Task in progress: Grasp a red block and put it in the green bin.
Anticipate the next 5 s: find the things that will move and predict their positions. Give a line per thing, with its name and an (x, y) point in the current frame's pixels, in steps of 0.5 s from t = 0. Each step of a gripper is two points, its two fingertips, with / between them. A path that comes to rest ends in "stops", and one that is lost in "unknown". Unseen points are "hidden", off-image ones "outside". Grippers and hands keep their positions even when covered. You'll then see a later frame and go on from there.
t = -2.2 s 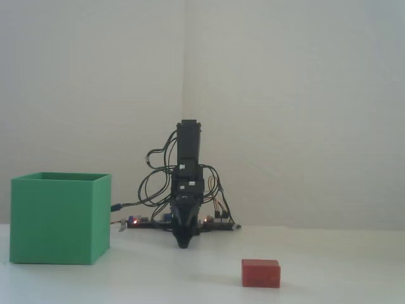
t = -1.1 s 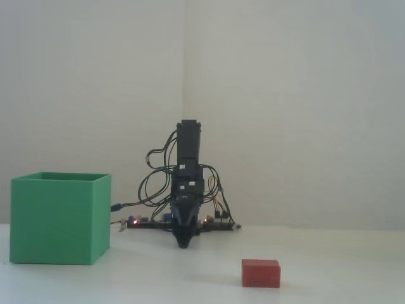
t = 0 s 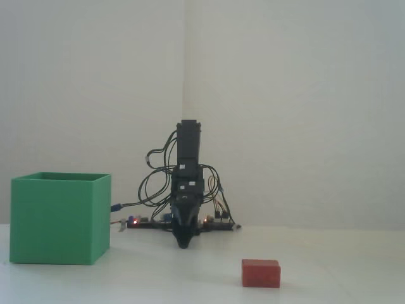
black robot gripper: (182, 246)/(184, 246) (180, 188)/(184, 184) (183, 148)/(189, 143) (190, 131)/(198, 126) (198, 166)/(209, 162) (206, 201)/(220, 198) (215, 231)/(232, 228) (231, 241)/(252, 232) (238, 246)/(262, 236) (237, 247)/(262, 239) (248, 248)/(276, 240)

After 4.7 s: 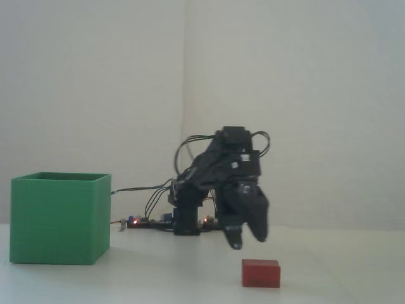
red block: (261, 273) (261, 273) (261, 273) (261, 273) (261, 273) (261, 273) (260, 272) (260, 273) (260, 273) (258, 273) (155, 179)
black robot gripper: (237, 248)/(262, 241) (249, 249)/(277, 241) (238, 255)/(263, 249) (232, 264)/(255, 257) (232, 270)/(255, 263) (240, 277)/(264, 268) (243, 273)/(264, 266) (244, 273)/(265, 267) (244, 274)/(267, 270) (243, 275)/(267, 272) (155, 176)/(152, 170)

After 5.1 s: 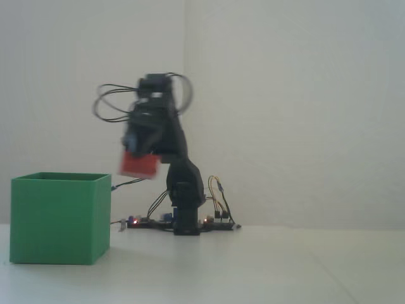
red block: (140, 164) (65, 129) hidden hidden hidden hidden hidden hidden hidden hidden hidden
black robot gripper: (142, 161)/(135, 154) (73, 132)/(58, 118) (62, 140)/(47, 127) (51, 148)/(37, 135) (42, 155)/(28, 142) (55, 165)/(41, 155) (135, 158)/(133, 158) (177, 201)/(175, 200) (178, 227)/(178, 227) (181, 239)/(182, 239) (182, 246)/(184, 246)

